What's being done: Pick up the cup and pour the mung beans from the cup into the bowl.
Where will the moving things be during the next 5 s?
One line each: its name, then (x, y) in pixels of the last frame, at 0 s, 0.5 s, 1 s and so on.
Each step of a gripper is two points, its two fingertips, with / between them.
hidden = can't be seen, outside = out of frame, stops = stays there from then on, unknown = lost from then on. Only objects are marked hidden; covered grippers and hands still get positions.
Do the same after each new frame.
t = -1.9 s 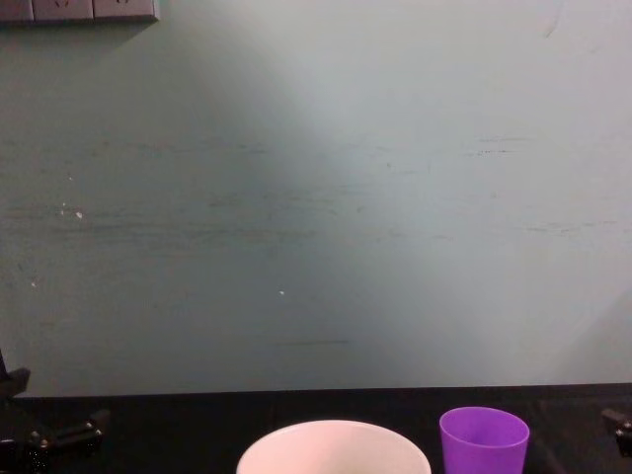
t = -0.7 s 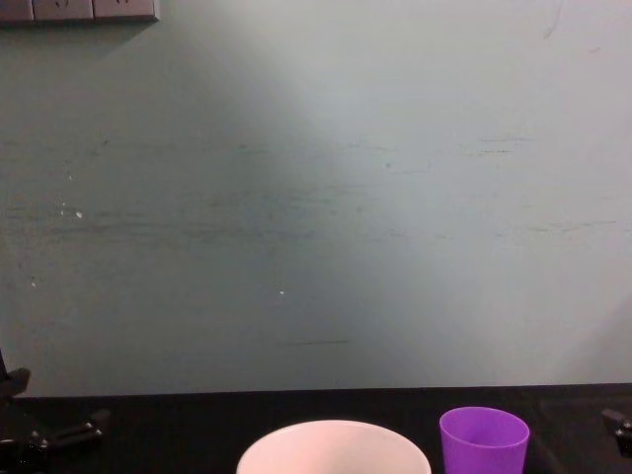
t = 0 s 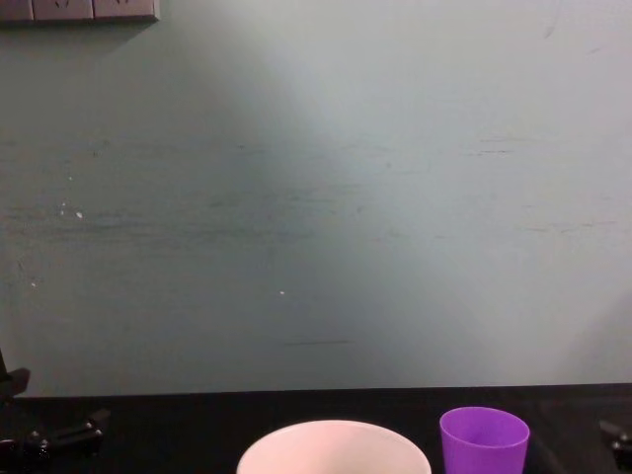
purple plastic cup: (483, 464) (483, 464) (483, 464) (483, 464) (483, 464) (483, 464) (481, 463) (490, 411) (492, 350) stops
robot's right gripper: (605, 434)/outside outside/(628, 426) outside/(572, 439) outside/(532, 434) (448, 472)/(509, 434) outside/(497, 437) (443, 465)/(490, 437) (452, 396)/(499, 375) (453, 335)/(500, 316) stops

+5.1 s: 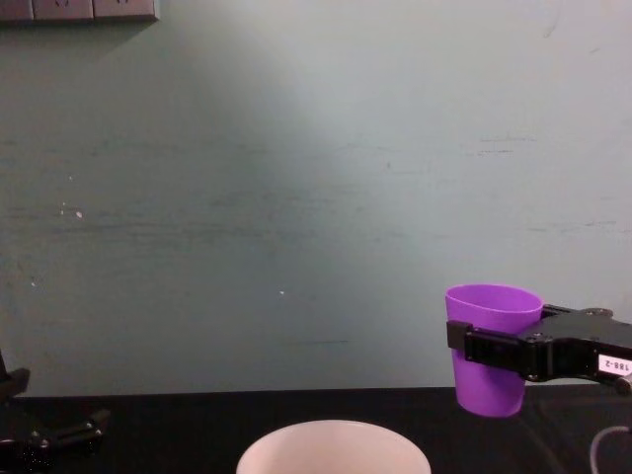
purple plastic cup: (492, 351) (492, 351) (492, 351) (492, 351) (492, 351) (492, 351) (492, 351) (491, 351) (474, 356) (439, 367) (415, 375)
robot's right gripper: (453, 335)/(500, 316) (453, 335)/(500, 316) (453, 335)/(500, 316) (453, 335)/(500, 316) (453, 335)/(500, 316) (453, 335)/(500, 316) (453, 335)/(500, 316) (453, 335)/(500, 316) (434, 342)/(480, 317) (400, 377)/(440, 330) (385, 399)/(414, 335)

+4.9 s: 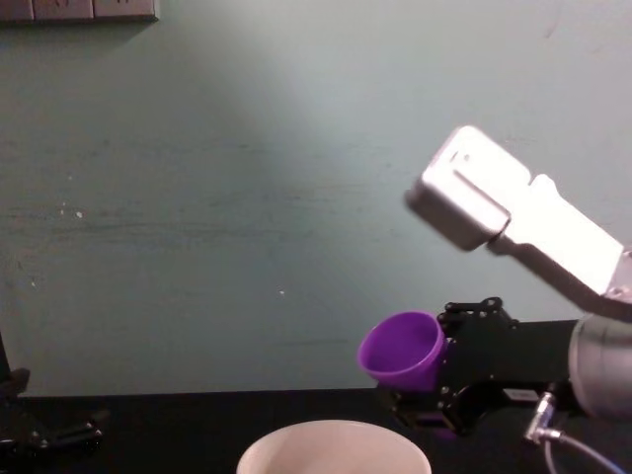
purple plastic cup: (419, 373) (401, 383) (390, 390) (386, 394) (384, 396) (376, 394) (370, 392) (368, 389) stops
robot's right gripper: (388, 394)/(419, 333) (379, 416)/(397, 344) (377, 429)/(383, 353) (375, 434)/(369, 357) (381, 434)/(363, 358) (368, 431)/(347, 357) (367, 431)/(345, 357) (366, 427)/(342, 354) (366, 424)/(341, 351) stops

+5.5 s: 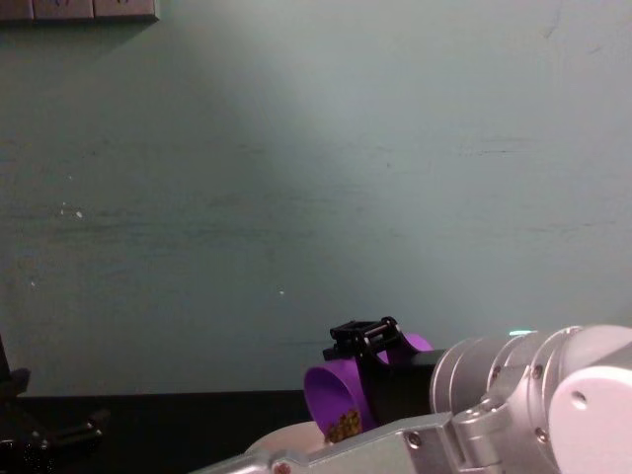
purple plastic cup: (366, 388) (371, 389) (365, 386) (366, 382) (369, 373) (386, 357) (421, 332) (457, 307) (474, 334) (480, 395) (487, 446)
mung beans: (347, 427) (350, 429) (344, 429) (338, 438) hidden hidden hidden hidden hidden hidden hidden
robot's right gripper: (365, 426)/(337, 353) (370, 427)/(341, 354) (364, 423)/(333, 352) (368, 418)/(331, 351) (377, 410)/(330, 352) (377, 396)/(329, 340) (370, 362)/(367, 284) (413, 321)/(450, 257) (449, 322)/(497, 292) (445, 401)/(489, 384) (451, 436)/(495, 417)

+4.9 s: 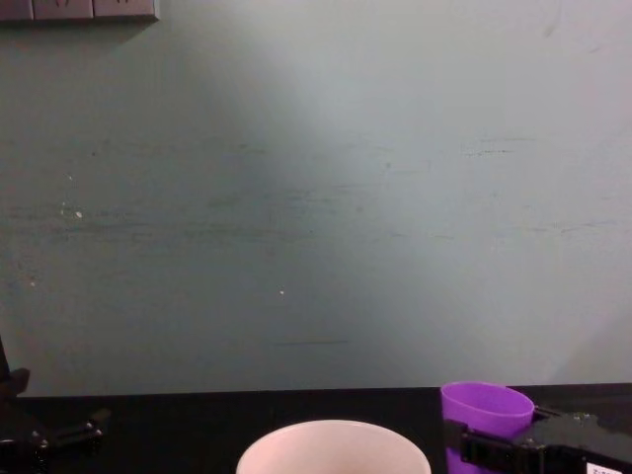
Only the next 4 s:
purple plastic cup: (485, 443) (493, 451) (492, 463) stops
robot's right gripper: (448, 434)/(492, 415) (457, 442)/(501, 422) (450, 445)/(508, 417) (452, 374)/(515, 344) (552, 308)/(620, 277) (587, 404)/outside stops

